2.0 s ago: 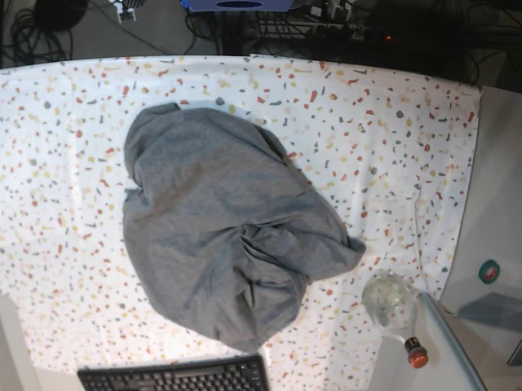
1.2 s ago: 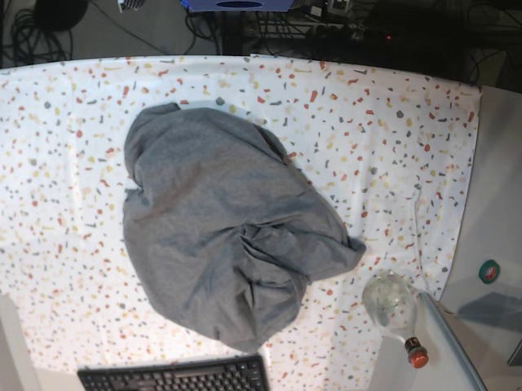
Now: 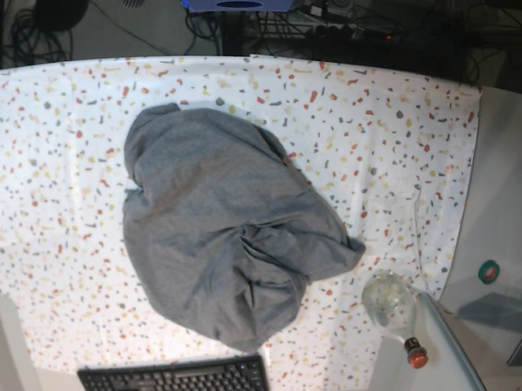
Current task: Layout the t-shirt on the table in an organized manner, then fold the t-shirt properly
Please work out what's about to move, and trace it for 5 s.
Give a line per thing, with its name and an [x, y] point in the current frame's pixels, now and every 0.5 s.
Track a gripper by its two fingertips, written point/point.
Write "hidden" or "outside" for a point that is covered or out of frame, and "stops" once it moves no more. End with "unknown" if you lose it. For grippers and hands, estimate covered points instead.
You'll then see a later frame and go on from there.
grey t-shirt: [227, 228] [227, 228] [227, 227] [228, 226] [228, 225] [220, 227] [194, 241] [196, 242] [195, 239] [203, 231] [235, 235]
robot's left gripper: outside [393, 72]/[393, 72] [369, 161]/[343, 164] [404, 135]/[394, 137] [404, 126]/[403, 126] [404, 123]/[404, 123] [403, 121]/[403, 122] [373, 168]/[342, 174] [328, 220]/[307, 222] [358, 205]/[357, 205] [371, 232]/[371, 232]
robot's right gripper: outside outside [96, 253]/[71, 252] [132, 243]/[110, 241] [148, 236]/[125, 237] [112, 283]/[111, 283] [87, 327]/[62, 326] [72, 190]/[51, 183] [99, 159]/[77, 154] [70, 165]/[69, 165] [88, 277]/[87, 277]

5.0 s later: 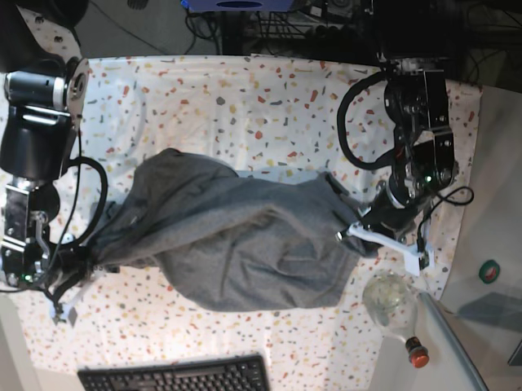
grey t-shirt: [237, 235] [236, 233] [236, 232] [228, 227] [208, 214] [189, 202] [177, 193] [176, 191] [175, 190] [173, 190] [172, 198]
robot's left gripper: [371, 240]/[370, 240] [379, 192]/[378, 193] [381, 187]/[380, 187] [381, 177]/[380, 178] [409, 140]/[409, 140] [334, 279]/[334, 279] [256, 155]/[255, 155] [223, 131]/[175, 109] [211, 144]/[161, 114] [172, 122]/[141, 81] [219, 147]/[217, 145]
robot's right gripper: [90, 274]/[89, 274] [127, 194]/[103, 196] [146, 178]/[122, 176] [169, 187]/[149, 180] [110, 119]/[109, 120] [74, 273]/[72, 273] [79, 225]/[78, 225] [79, 214]/[78, 214] [74, 211]/[73, 211] [74, 210]/[72, 210] [62, 164]/[60, 164]

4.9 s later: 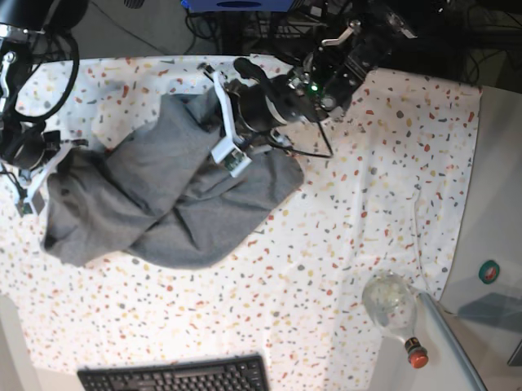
grey t-shirt: [170, 189] [180, 235] [206, 271] [206, 271] [206, 271] [206, 271] [203, 270] [214, 255] [217, 253] [206, 229] [174, 260]
robot's left gripper: [204, 124]/[203, 122] [262, 279]/[260, 278] [320, 345]/[266, 354] [329, 200]/[280, 206] [327, 195]/[279, 201] [312, 204]/[265, 213] [279, 216]/[268, 219] [330, 214]/[328, 214] [326, 194]/[325, 194] [330, 185]/[329, 185] [333, 289]/[331, 289]
robot's right gripper: [64, 179]/[62, 179] [59, 267]/[57, 267] [56, 309]/[36, 304] [84, 210]/[66, 204] [73, 223]/[54, 209] [114, 215]/[96, 204] [111, 210]/[98, 202] [57, 195]/[56, 195] [116, 212]/[88, 199] [101, 181]/[100, 181] [30, 260]/[28, 260]

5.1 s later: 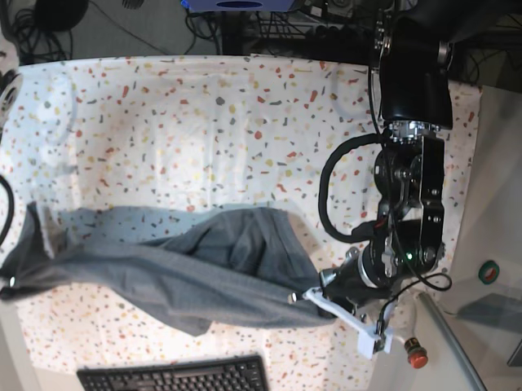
grey t-shirt: [167, 269] [135, 280] [155, 248] [166, 231] [166, 231] [166, 231] [166, 231] [166, 224] [168, 208] [169, 204] [169, 204]
robot's left gripper: [326, 305]/[325, 306] [347, 286]/[346, 286] [347, 180]/[346, 180] [347, 167]/[346, 167] [348, 167]/[347, 168] [350, 167]/[349, 168] [351, 167]/[349, 167] [350, 159]/[348, 159] [367, 158]/[366, 158] [364, 157]/[363, 157] [365, 152]/[364, 153]
robot's right gripper: [16, 288]/[14, 288] outside [47, 211]/[45, 211] [19, 183]/outside [29, 164]/[7, 158] [35, 163]/[19, 152] [47, 153]/[31, 142] [39, 131]/[38, 131] [44, 83]/[43, 83] [41, 116]/[21, 116] [97, 114]/[72, 115]

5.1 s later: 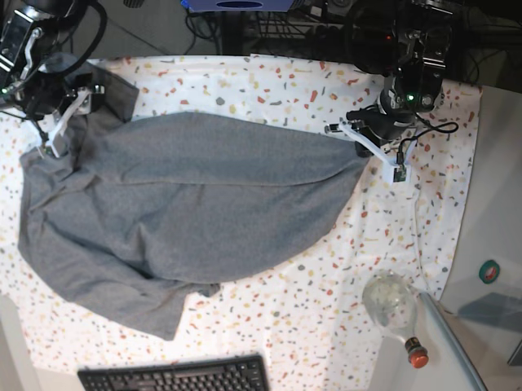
grey t-shirt: [169, 204] [169, 204] [169, 204] [171, 204] [171, 204] [172, 202] [166, 233] [146, 317] [144, 321] [168, 239] [172, 230]
robot's left gripper: [364, 152]/[363, 153] [365, 152]/[364, 153] [369, 153]/[351, 155] [400, 151]/[366, 172] [393, 141]/[362, 165] [354, 148]/[354, 149] [328, 222]/[327, 222] outside [302, 339]/[301, 339] [325, 161]/[325, 161] [331, 147]/[330, 147]
robot's right gripper: [96, 113]/[72, 114] [86, 121]/[85, 121] [84, 119]/[83, 119] [85, 119]/[84, 119] [85, 119]/[84, 119] [84, 116]/[83, 116] [52, 169]/[51, 169] outside outside [36, 145]/[35, 145] [9, 177]/outside

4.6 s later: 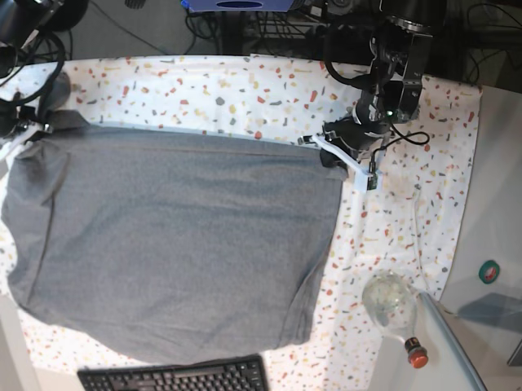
grey t-shirt: [169, 236] [172, 229] [175, 223] [171, 220] [173, 218] [173, 218] [173, 218] [173, 216] [174, 201] [174, 185] [172, 186]
robot's left gripper: [329, 163]/[328, 163] [331, 146]/[331, 146] [333, 135]/[332, 135] [331, 131]/[330, 131] [335, 135]/[334, 135] [352, 130]/[321, 134] [385, 119]/[357, 130] [365, 135]/[352, 140] [358, 133]/[358, 133] [370, 105]/[370, 105] [378, 121]/[378, 121]
robot's right gripper: [37, 141]/[36, 140] [14, 201]/[11, 200] [16, 209]/[16, 209] outside outside [28, 129]/[3, 122] [28, 130]/[3, 123] [27, 134]/[4, 124] [40, 129]/[21, 118] [12, 90]/[11, 90] [10, 89]/[10, 89]

